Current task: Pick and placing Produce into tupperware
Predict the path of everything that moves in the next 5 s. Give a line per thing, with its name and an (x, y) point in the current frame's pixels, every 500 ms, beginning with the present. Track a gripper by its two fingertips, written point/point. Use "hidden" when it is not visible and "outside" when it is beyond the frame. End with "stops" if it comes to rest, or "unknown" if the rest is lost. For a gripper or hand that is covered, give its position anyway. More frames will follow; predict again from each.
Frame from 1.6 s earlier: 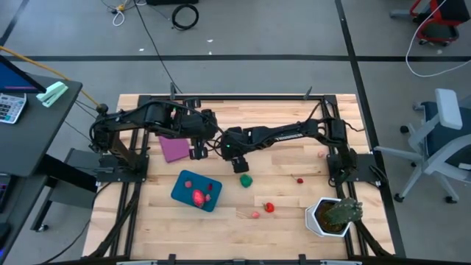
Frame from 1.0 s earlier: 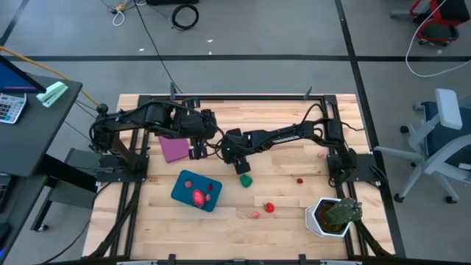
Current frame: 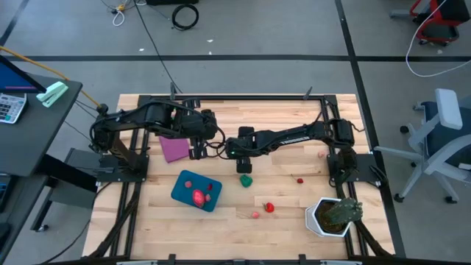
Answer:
large red strawberry: hidden hidden hidden hidden hidden hidden (210, 183) (212, 188) (213, 193) stops
robot's left gripper: (207, 127)/(207, 131) (207, 127)/(207, 131) (207, 127)/(207, 130) (207, 127)/(207, 130) (207, 127)/(207, 130) (207, 127)/(207, 130) (211, 127)/(211, 130) (214, 126)/(215, 129) (214, 126)/(215, 129) (213, 126)/(213, 129) (218, 149)/(218, 154)
robot's right gripper: (238, 156)/(239, 144) (241, 155)/(244, 143) (245, 155)/(249, 144) (244, 154)/(248, 143) (246, 154)/(249, 146) (234, 160)/(236, 152) (208, 185)/(209, 175) (208, 193)/(208, 183) (211, 198)/(210, 186) (230, 189)/(230, 177) (274, 167)/(277, 155)

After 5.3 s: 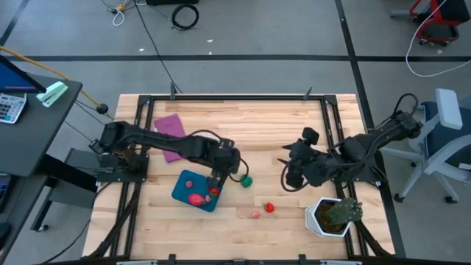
teal tupperware: (197, 191) (197, 191) (203, 195) (208, 199) (207, 210) stops
pink dragon fruit: (196, 199) (196, 199) (206, 200) (217, 201) (219, 208) stops
small pink berry: (189, 184) (189, 184) (199, 190) (209, 195) (209, 205) stops
small pink berry: (208, 199) (208, 199) (214, 197) (220, 195) (221, 200) stops
dark red cherry: (210, 187) (210, 187) (211, 189) (212, 191) (207, 200) stops
robot's left gripper: (231, 163)/(228, 171) (242, 170)/(236, 181) (247, 174)/(242, 184) (247, 171)/(242, 181) (241, 171)/(235, 181) (251, 173)/(246, 186) stops

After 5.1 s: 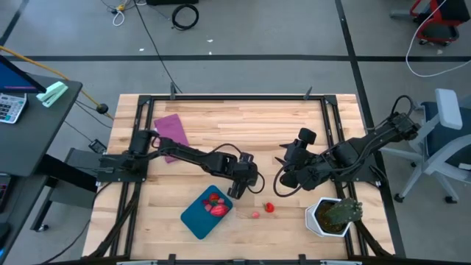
robot's left gripper: (251, 173)/(248, 183) (235, 177)/(232, 189) (216, 197)/(215, 210) (205, 212)/(206, 225) (201, 215)/(202, 228) (201, 208)/(203, 220) (206, 207)/(207, 219) (206, 207)/(208, 222) (197, 200)/(202, 212) (210, 187)/(212, 201) (230, 142)/(234, 158)
robot's right gripper: (276, 157)/(280, 146) (276, 157)/(280, 146) (276, 157)/(280, 146) (275, 158)/(280, 146) (275, 158)/(280, 146) (275, 158)/(280, 147) (276, 158)/(280, 147) (276, 159)/(280, 147) (276, 173)/(280, 163) (268, 199)/(268, 190) (258, 212)/(259, 202)

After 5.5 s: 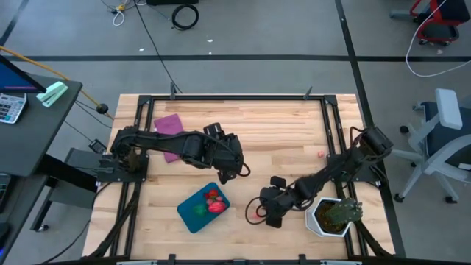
small red strawberry: hidden hidden (228, 194) (212, 211) (209, 216) stops
pink cherry: (255, 215) (255, 215) (255, 215) (255, 215) (255, 215) (255, 215) hidden hidden hidden hidden (214, 201)
robot's left gripper: (227, 140)/(232, 156) (227, 140)/(232, 157) (216, 110)/(226, 126) (215, 107)/(225, 124) stops
robot's right gripper: (262, 209)/(263, 200) (260, 202)/(260, 201) (223, 193)/(223, 193) (207, 207)/(207, 207) (210, 203)/(210, 198) (245, 213)/(245, 206) (251, 220)/(252, 210) (256, 216)/(257, 206) (256, 213)/(257, 208) (232, 201)/(232, 198) (215, 205)/(215, 202)

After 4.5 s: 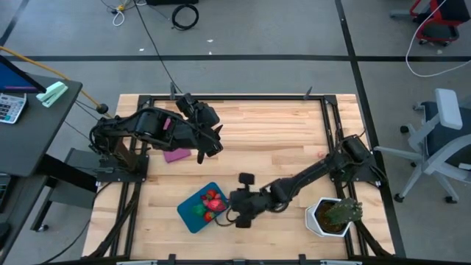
robot's right gripper: (229, 201)/(230, 198) (215, 205)/(215, 202) (217, 207)/(216, 199) (232, 192)/(232, 184) (286, 157)/(289, 150) (308, 158)/(312, 152) (317, 163)/(320, 157) (322, 161)/(324, 155) (320, 157)/(323, 151) stops

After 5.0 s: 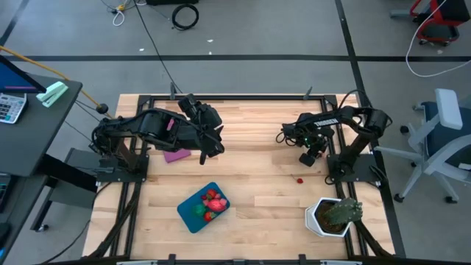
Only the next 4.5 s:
robot's left gripper: (213, 109)/(222, 125) (213, 109)/(223, 125) (215, 104)/(224, 120) (216, 101)/(225, 117) (216, 109)/(223, 125) (222, 108)/(228, 124) (225, 108)/(234, 125) (234, 146)/(236, 165) (233, 158)/(236, 177) (241, 165)/(244, 183)
robot's right gripper: (322, 156)/(325, 152) (307, 151)/(307, 150) (245, 160)/(245, 159) (219, 203)/(219, 201) (210, 197)/(210, 196) (213, 197)/(213, 193) (216, 203)/(216, 195) (217, 204)/(217, 195) (261, 196)/(262, 187) (287, 190)/(290, 181)

